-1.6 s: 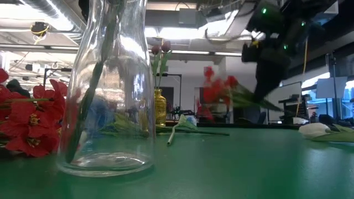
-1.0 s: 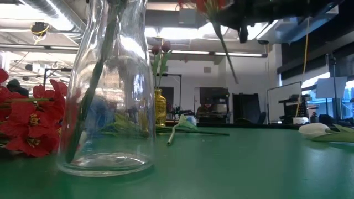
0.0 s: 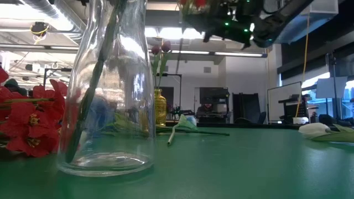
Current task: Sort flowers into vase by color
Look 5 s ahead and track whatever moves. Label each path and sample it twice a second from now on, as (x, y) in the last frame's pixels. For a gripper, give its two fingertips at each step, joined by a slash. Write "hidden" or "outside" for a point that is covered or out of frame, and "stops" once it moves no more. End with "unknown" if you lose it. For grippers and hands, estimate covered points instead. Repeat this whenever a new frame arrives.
red flower sprig: (188, 14) (178, 25) (167, 36) (162, 51) (159, 60) (158, 64) stops
robot's left gripper: (146, 11)/outside (145, 15)/(146, 4) (142, 29)/(145, 21) (141, 31)/(145, 23) (140, 34)/(144, 27) (139, 36)/(143, 29) (127, 57)/(131, 49) (124, 54)/(128, 45) (124, 52)/(127, 42) stops
robot's right gripper: (184, 19)/(184, 19) (176, 21)/(176, 21) (166, 31)/(166, 31) (160, 53)/(160, 53) (161, 48)/(161, 56) (178, 47)/(178, 57) (202, 66)/(202, 74) (187, 90)/(198, 101) (185, 110)/(200, 121) (182, 108)/(198, 120) (168, 121)/(186, 132)

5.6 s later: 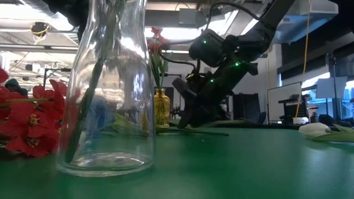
white tulip with pale green stem: (204, 123) (210, 57) (215, 20) (216, 7) (210, 9) (208, 10) (206, 13) (187, 6) hidden hidden hidden
robot's left gripper: (121, 44)/(122, 32) (120, 40)/(120, 28) outside outside outside outside outside outside outside outside outside
robot's right gripper: (182, 132)/(187, 134) (199, 84)/(200, 84) outside outside outside outside outside outside outside/(220, 12) (219, 25)/(223, 37) (221, 32)/(225, 44)

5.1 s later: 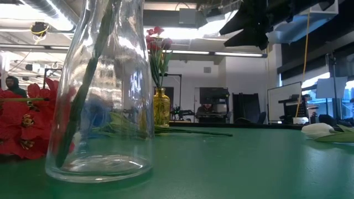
white tulip with broad leaf: (332, 134) (332, 134) (332, 134) (332, 134) (332, 134) (332, 134) (332, 134) (332, 134) (309, 108) (271, 66) (234, 24)
robot's left gripper: outside outside outside outside outside outside (90, 9)/outside (91, 8)/outside (97, 13)/outside (99, 6)/outside outside
robot's right gripper: (221, 32)/(225, 44) (221, 32)/(225, 44) (220, 30)/(224, 42) (224, 31)/(226, 45) (275, 74)/(280, 86) (352, 71)/outside outside outside outside (260, 46)/(260, 46) outside

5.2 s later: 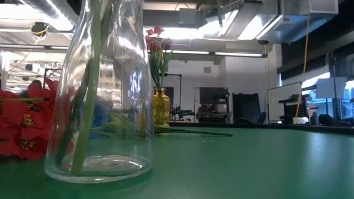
white tulip with broad leaf: (218, 7) hidden hidden hidden (153, 3) (155, 3) (156, 3) (157, 3) (157, 3) (155, 3) hidden

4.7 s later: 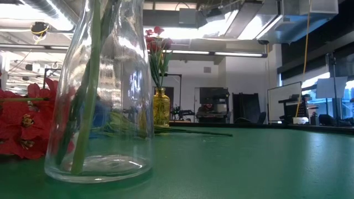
white tulip with broad leaf: (154, 3) hidden hidden hidden hidden (101, 22) (101, 30) (101, 35) stops
robot's right gripper: outside outside outside outside outside outside/(216, 1) outside/(217, 2) (211, 43)/(207, 51) (170, 81)/(170, 87) (170, 114)/(172, 117) (181, 129)/(183, 130)

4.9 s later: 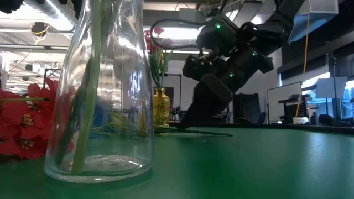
blue flower with long stem: (134, 124) (135, 124) (138, 106) (153, 49) hidden hidden hidden hidden hidden (205, 3) (210, 4)
robot's right gripper: (179, 126)/(181, 127) (187, 140)/(187, 140) (191, 131)/(191, 131) (190, 58)/(190, 58) outside outside outside outside outside outside/(211, 9) outside/(211, 14)

